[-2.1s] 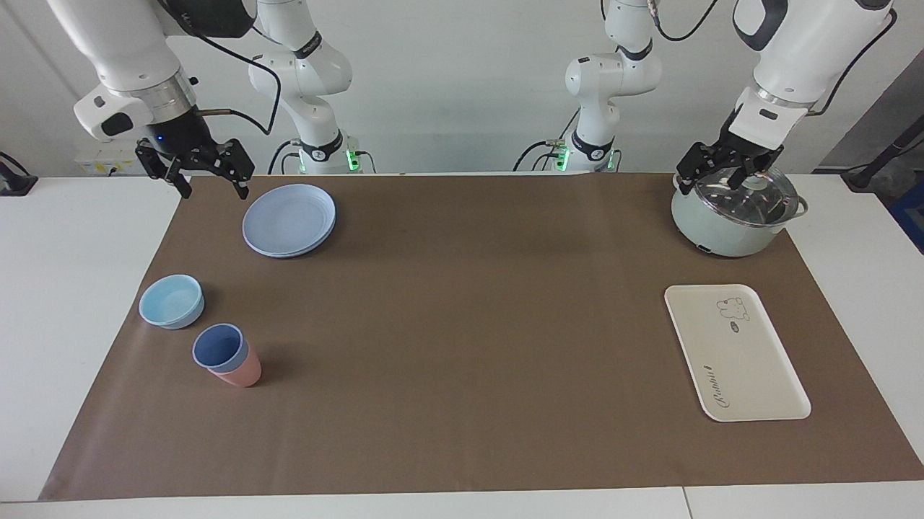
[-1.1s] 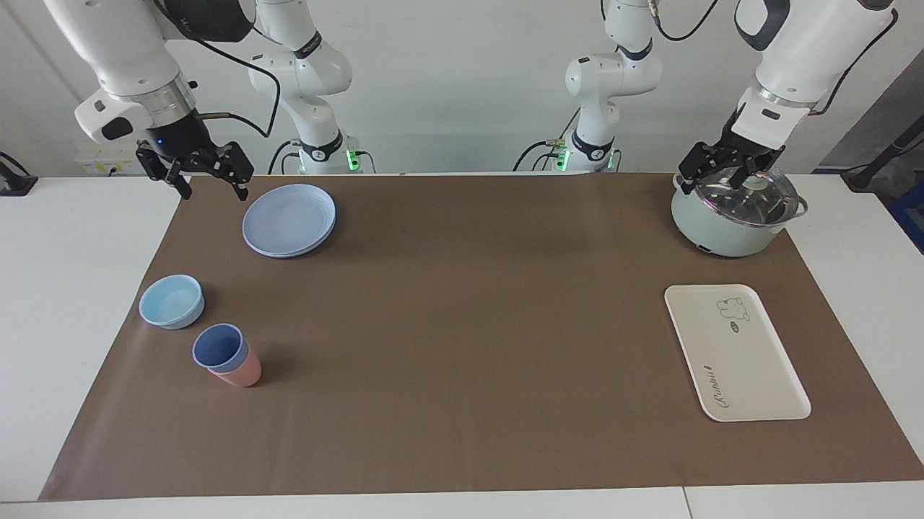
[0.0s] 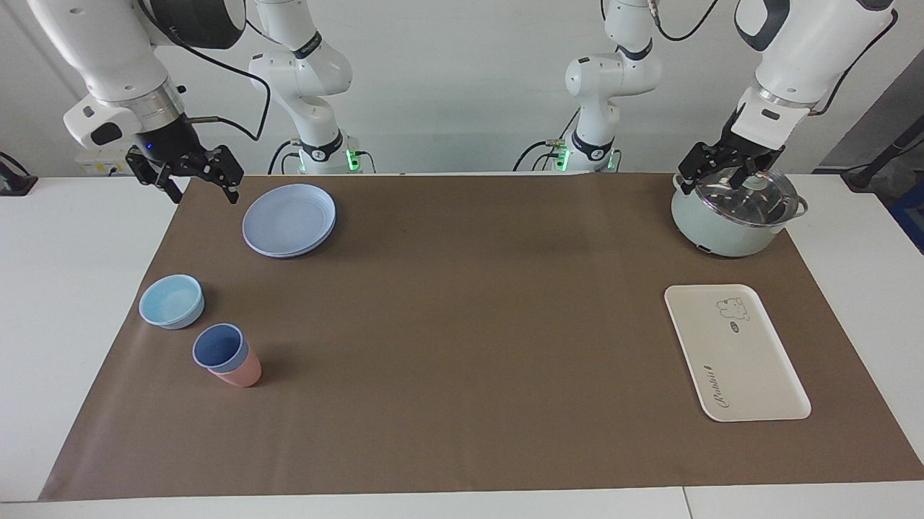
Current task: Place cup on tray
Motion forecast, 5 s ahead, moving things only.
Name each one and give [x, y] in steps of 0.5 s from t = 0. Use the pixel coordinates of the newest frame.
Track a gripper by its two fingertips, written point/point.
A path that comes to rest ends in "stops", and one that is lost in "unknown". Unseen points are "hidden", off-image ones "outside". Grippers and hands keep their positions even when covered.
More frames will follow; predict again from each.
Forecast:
robot's right gripper: [179, 200]/[232, 200] [141, 233]/[199, 219] [146, 300]/[195, 271] [181, 338]/[220, 304] [187, 358]/[223, 323] [209, 368]/[242, 331] [209, 375]/[243, 338] [212, 379]/[246, 342] [222, 382]/[255, 345] [226, 382]/[256, 350] [219, 385]/[250, 353]

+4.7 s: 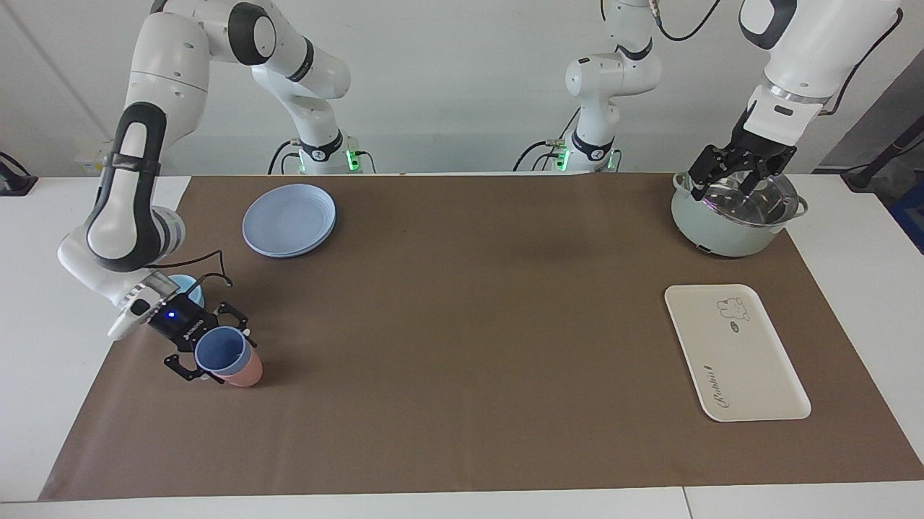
blue cup: [227, 355] [228, 355] [254, 354] [321, 349] [378, 339] [402, 331] [399, 332] [429, 321] [443, 314] [445, 313] [452, 309]
pink cup: [235, 362] [238, 361] [264, 359] [327, 352] [380, 342] [402, 334] [398, 334] [428, 323] [442, 314] stops
robot's left gripper: [696, 197]/[741, 192] [662, 196]/[705, 198] [623, 211]/[666, 214] [593, 255]/[635, 255] [552, 292]/[591, 289] [518, 280]/[555, 277] [491, 275]/[525, 271] [480, 303]/[508, 298] [485, 317]/[505, 312] [482, 319]/[500, 313] [470, 320]/[488, 314]
robot's right gripper: [226, 383]/[256, 350] [215, 386]/[247, 354] [245, 379]/[282, 348] [314, 376]/[353, 349] [374, 361]/[411, 339] [384, 357]/[421, 335] [378, 355]/[416, 334] [409, 341]/[446, 322] [426, 332]/[461, 314] [425, 332]/[460, 314] [434, 328]/[468, 309]

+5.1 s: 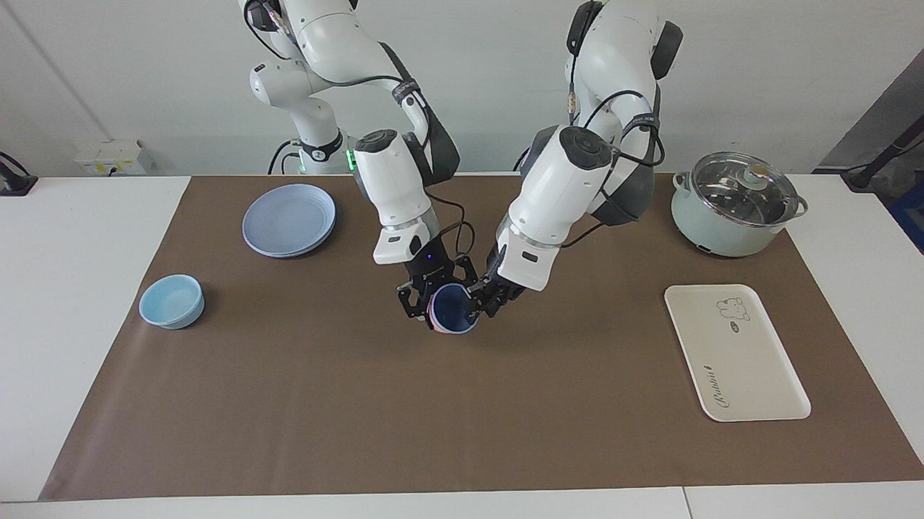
blue cup: [453, 308] [452, 308] [453, 308] [453, 308] [453, 307] [480, 306] [560, 317] [708, 333] [772, 330] [758, 331] [745, 337]
pink cup: [448, 310] [446, 310] [445, 310] [445, 310] [445, 310] [444, 310] [430, 316] [383, 334] [292, 349] [239, 355] [231, 364]
robot's left gripper: [471, 320]/[489, 314] [472, 316]/[486, 311] [468, 310]/[475, 308] [472, 309]/[475, 308] [472, 308]/[474, 307] [481, 298]/[483, 298] [603, 315]/[604, 314] [771, 326]/[773, 324] [805, 330]/[807, 330] [784, 324]/[786, 323] [767, 332]/[769, 331]
robot's right gripper: [434, 328]/[468, 309] [433, 328]/[467, 309] [432, 328]/[466, 309] [431, 328]/[466, 309] [431, 328]/[465, 309] [427, 328]/[462, 310] [426, 329]/[461, 310] [353, 357]/[393, 339] [280, 372]/[318, 347] [231, 376]/[268, 348] [213, 386]/[247, 356]

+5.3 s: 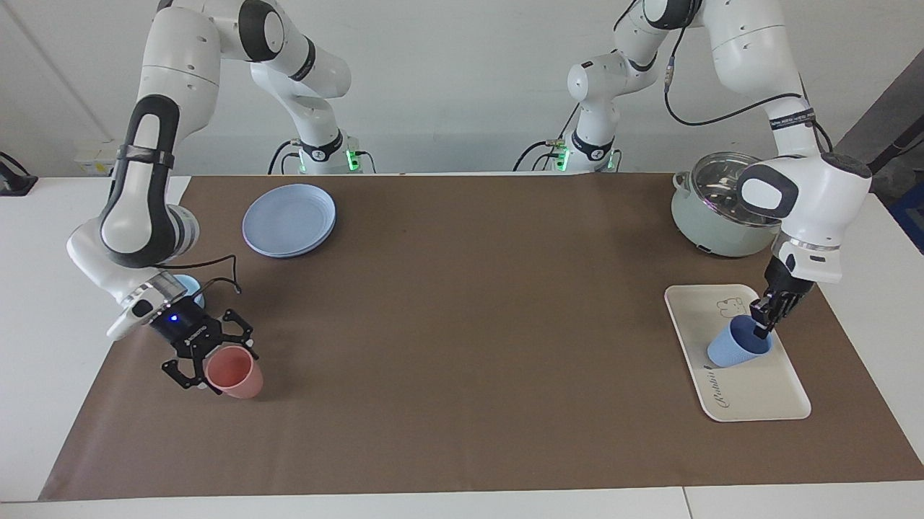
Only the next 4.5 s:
robot's left gripper: [762, 336]/[764, 335] [761, 337]/[766, 335] [757, 338]/[787, 327] [773, 304]/[808, 296] [733, 246]/[780, 240] [706, 189]/[757, 185] [704, 187]/[753, 183] [707, 188]/[757, 184] stops
robot's right gripper: [223, 393]/[257, 362] [232, 393]/[265, 363] [228, 394]/[266, 358] [216, 388]/[257, 352] [229, 350]/[275, 315] [214, 299]/[268, 284] [188, 217]/[241, 218] [181, 175]/[235, 179] [189, 173]/[242, 176] [190, 168]/[243, 171]

